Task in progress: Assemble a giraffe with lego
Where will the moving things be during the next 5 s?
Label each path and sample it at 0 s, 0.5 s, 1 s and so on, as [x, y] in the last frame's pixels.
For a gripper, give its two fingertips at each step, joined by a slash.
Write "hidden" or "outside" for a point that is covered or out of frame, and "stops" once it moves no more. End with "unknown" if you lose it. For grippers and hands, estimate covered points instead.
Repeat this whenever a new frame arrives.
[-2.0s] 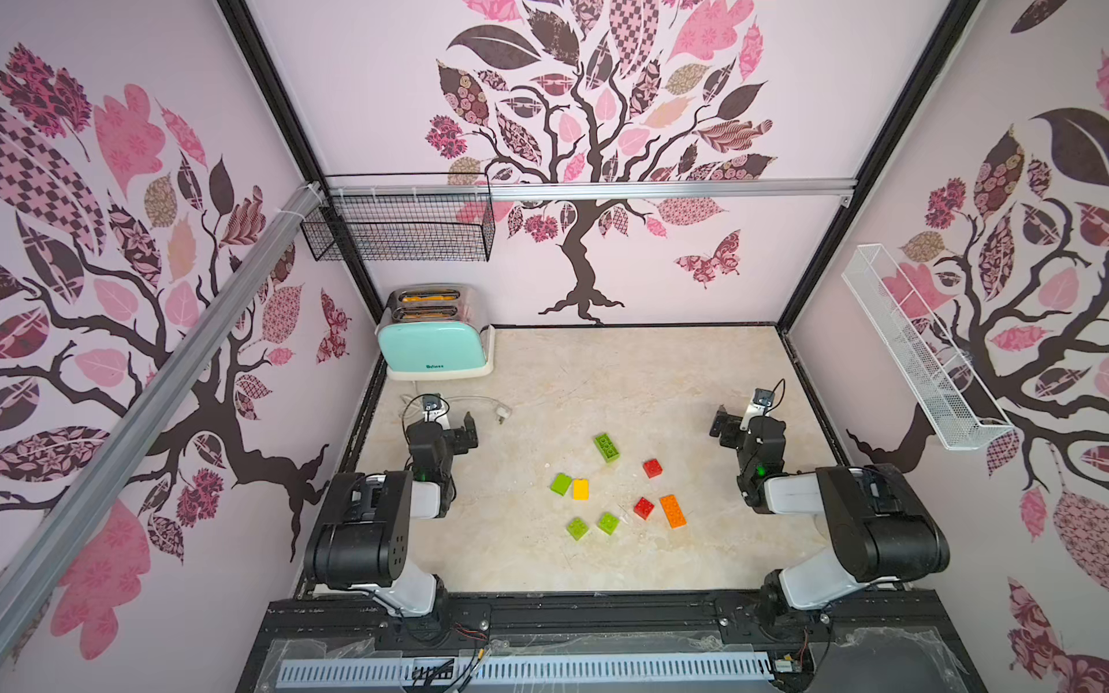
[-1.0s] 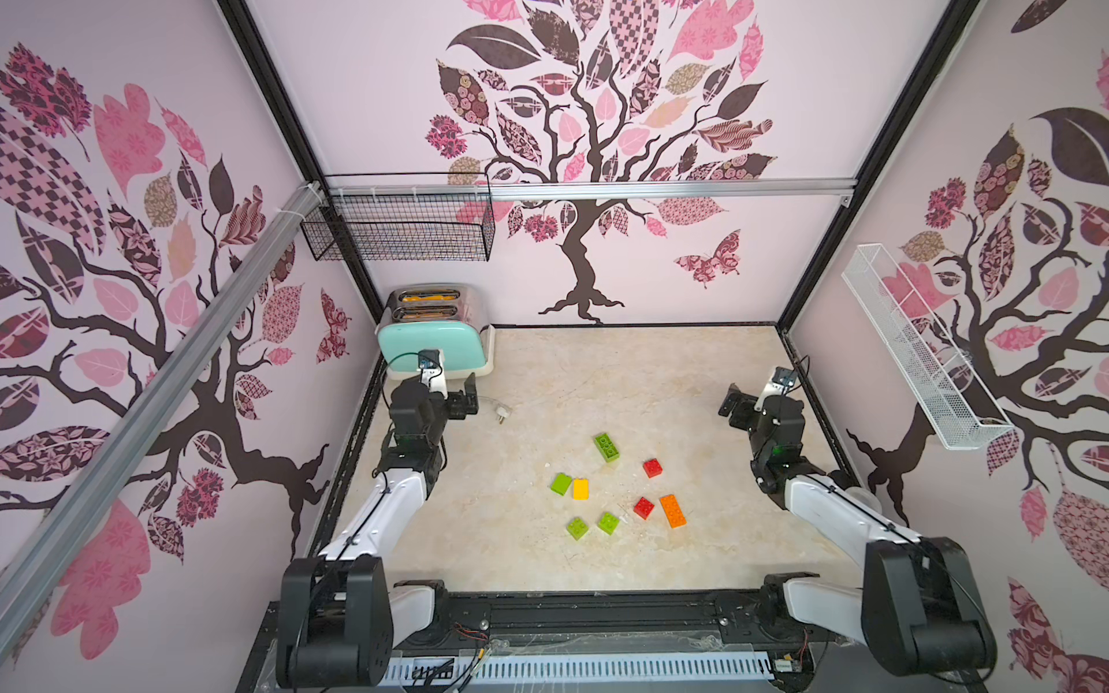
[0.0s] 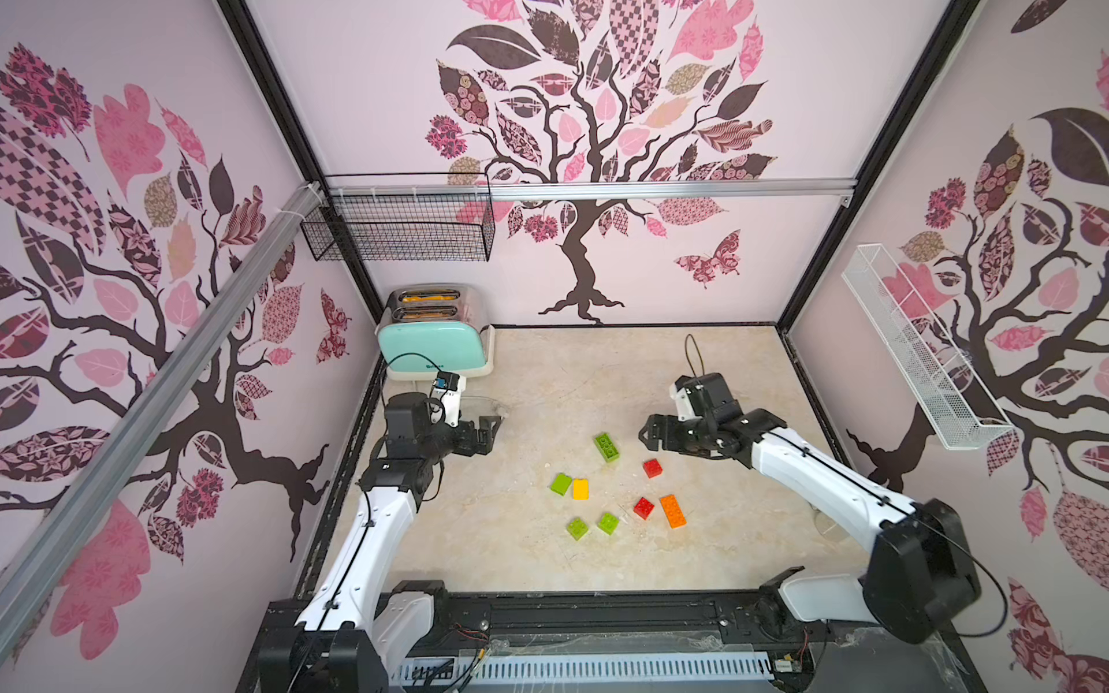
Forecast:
small green lego brick: [561, 483] [561, 483] [561, 483] [561, 483] [561, 483] [561, 483] [561, 483] [561, 483] hidden [556, 483] [554, 462]
robot's left gripper: [460, 412]/[499, 419] [464, 411]/[503, 420] [465, 411]/[504, 420] [467, 411]/[507, 421] [470, 411]/[509, 422] [504, 427]/[538, 450] [527, 464]/[554, 482] [543, 470]/[569, 482] [544, 475]/[571, 486] [549, 474]/[568, 481] [552, 465]/[566, 467]
robot's right gripper: [640, 435]/[674, 440] [597, 438]/[630, 432] [602, 455]/[632, 446] [621, 451]/[651, 442] [621, 436]/[651, 429] [642, 449]/[676, 444] [665, 458]/[706, 457] [675, 468]/[717, 469] stops

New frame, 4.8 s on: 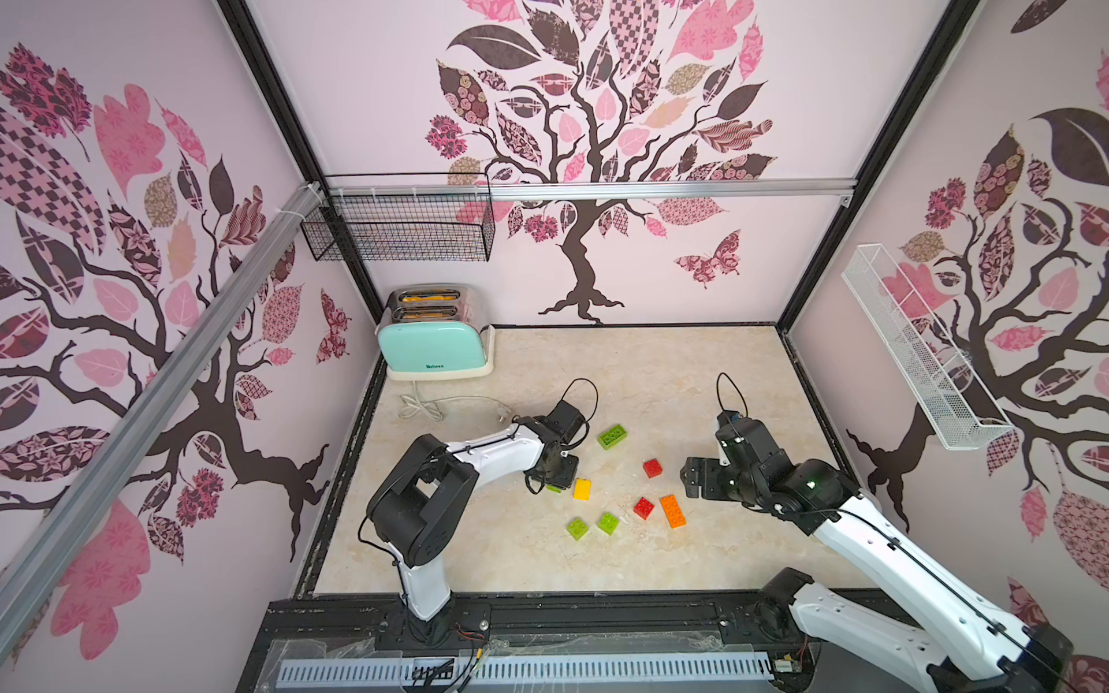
small green lego brick: [556, 483] [552, 423] [562, 423] [568, 421] hidden hidden hidden hidden hidden hidden hidden
robot's left gripper: [551, 475]/[565, 480] [547, 418]/[559, 411] [564, 437]/[566, 422] [570, 428]/[570, 412] [572, 424]/[571, 409] [568, 433]/[568, 399] [525, 414]/[539, 381] [498, 405]/[532, 412] [492, 436]/[526, 461] stops
robot's right gripper: [681, 474]/[723, 477] [647, 450]/[680, 454] [592, 433]/[619, 436] [565, 418]/[589, 418] [564, 416]/[581, 416] [574, 420]/[579, 419] [607, 398]/[613, 397] [610, 389]/[615, 387] [608, 402]/[612, 399] [604, 420]/[608, 418] [602, 429]/[607, 427]

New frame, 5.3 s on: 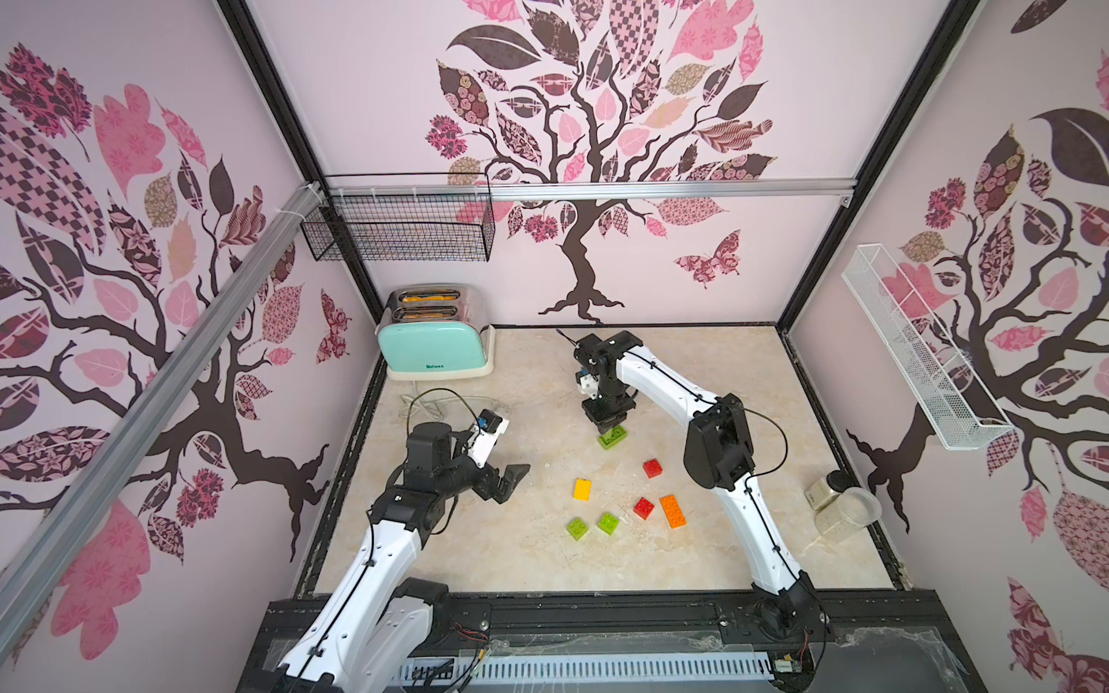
robot's left gripper: [496, 441]/[529, 467] [496, 442]/[529, 468] [496, 441]/[529, 468] [496, 442]/[529, 468] [497, 442]/[529, 468] [497, 442]/[530, 468] [498, 442]/[530, 469] [506, 441]/[536, 473] [533, 443]/[548, 484] [556, 453]/[558, 497] [569, 442]/[569, 485]
robot's right gripper: [602, 431]/[607, 429] [602, 433]/[606, 431] [601, 435]/[606, 434] [601, 438]/[605, 436] [602, 438]/[607, 436] [604, 439]/[611, 436] [602, 439]/[619, 432] [638, 437]/[666, 427] [674, 463]/[708, 451] [687, 460]/[727, 448] [693, 455]/[739, 442]

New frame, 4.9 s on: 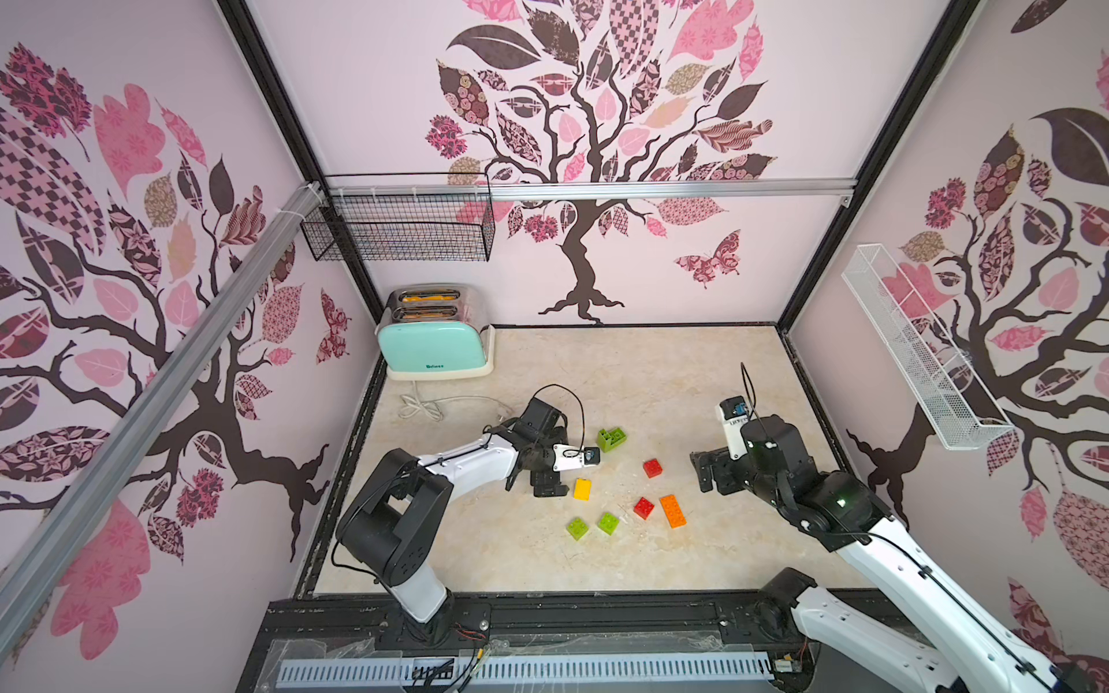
yellow lego brick: [582, 489] [589, 490] [594, 489] [594, 490] [596, 493] [595, 476] [590, 452] [573, 449] [565, 452] stops
robot's left gripper: [566, 446]/[566, 488] [580, 451]/[577, 493] [596, 457]/[590, 497] [594, 471]/[582, 503] [591, 482]/[584, 497] [587, 474]/[583, 486] [588, 438]/[590, 452] [561, 447]/[568, 459] stops
robot's right gripper: [691, 456]/[737, 443] [694, 454]/[741, 442] [694, 454]/[741, 442] [693, 454]/[740, 442] [693, 454]/[739, 442] [692, 455]/[739, 442] [700, 443]/[749, 438] [650, 425]/[681, 436] [589, 429]/[609, 443] [568, 444]/[578, 450] [565, 453]/[570, 456]

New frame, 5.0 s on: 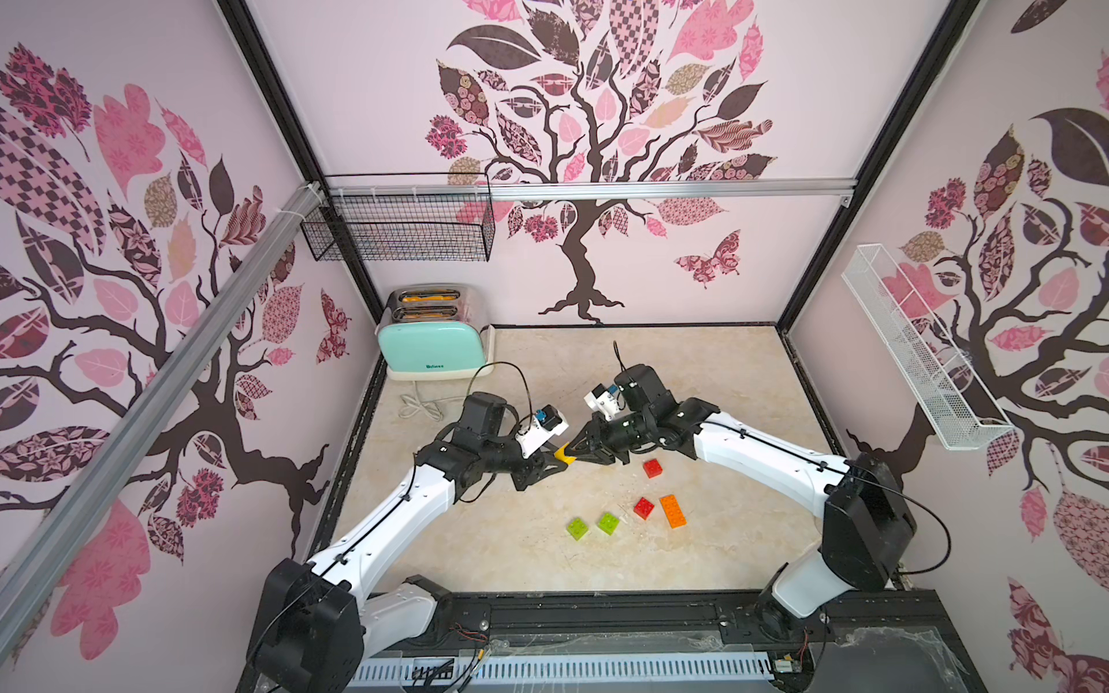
robot's left gripper: [559, 453]/[565, 465] [550, 440]/[567, 475] [545, 439]/[564, 476] stops
robot's right gripper: [565, 453]/[569, 456] [575, 443]/[580, 445] [614, 412]/[619, 410] [619, 420]/[624, 417] [618, 424]/[623, 422] [618, 428]/[622, 425] [620, 426]/[625, 424] [620, 426]/[625, 424] [622, 426]/[627, 424] stops

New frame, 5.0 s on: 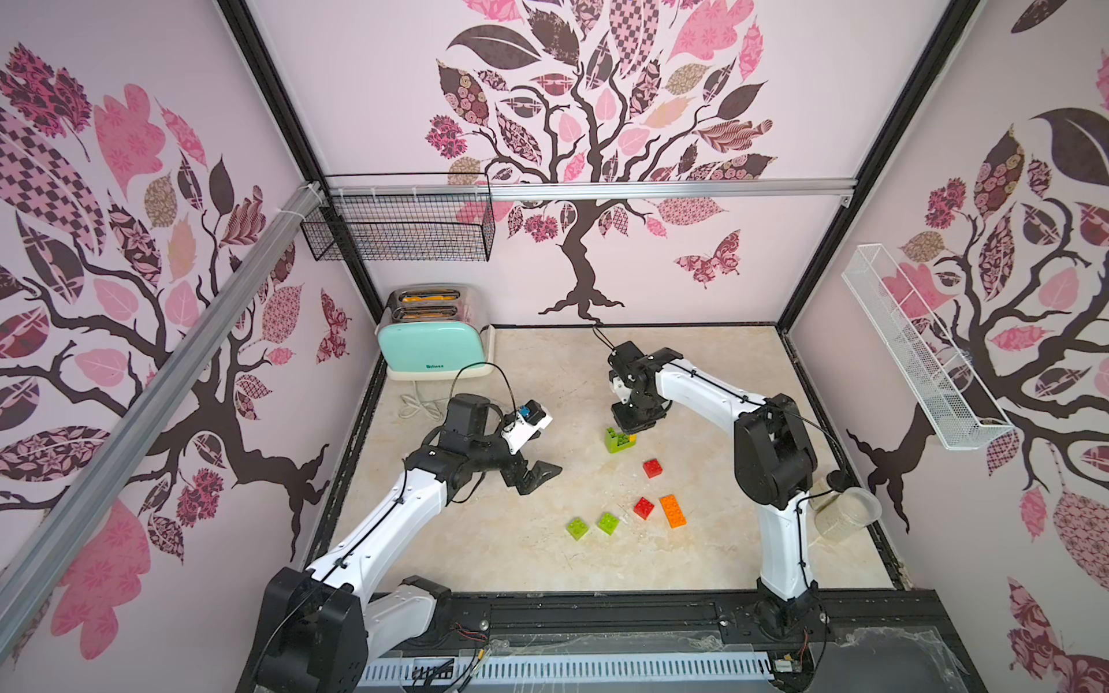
long green lego brick: [620, 442] [620, 390] [632, 345] [639, 328] [634, 330] [632, 331] [632, 331] [608, 347] [582, 398] [577, 444] [582, 456]
small green lego brick: [612, 438] [613, 388] [624, 357] [627, 343] [623, 345] [622, 345] [622, 345] [595, 360] [566, 405] [563, 444] [570, 452]
yellow lego brick: hidden [634, 392] [639, 367] [642, 355] [637, 357] [636, 358] [636, 357] [608, 372] [570, 417] [556, 455] [560, 461]
robot's left gripper: [539, 434]/[560, 470] [550, 386]/[572, 422] [582, 327]/[596, 357] [590, 311]/[601, 341] [612, 321]/[618, 345] [618, 331]/[621, 342] [619, 331]/[621, 341] [589, 338]/[592, 347] [558, 393]/[562, 407] [559, 430]/[560, 444] [579, 443]/[575, 457]
robot's right gripper: [628, 431]/[633, 429] [636, 387]/[641, 388] [642, 361]/[643, 367] [647, 345]/[646, 352] [640, 351]/[639, 357] [637, 352]/[636, 358] [639, 347]/[636, 360] [678, 357]/[674, 385] [708, 407]/[735, 419] [739, 454]/[783, 456] [755, 455]/[806, 458]

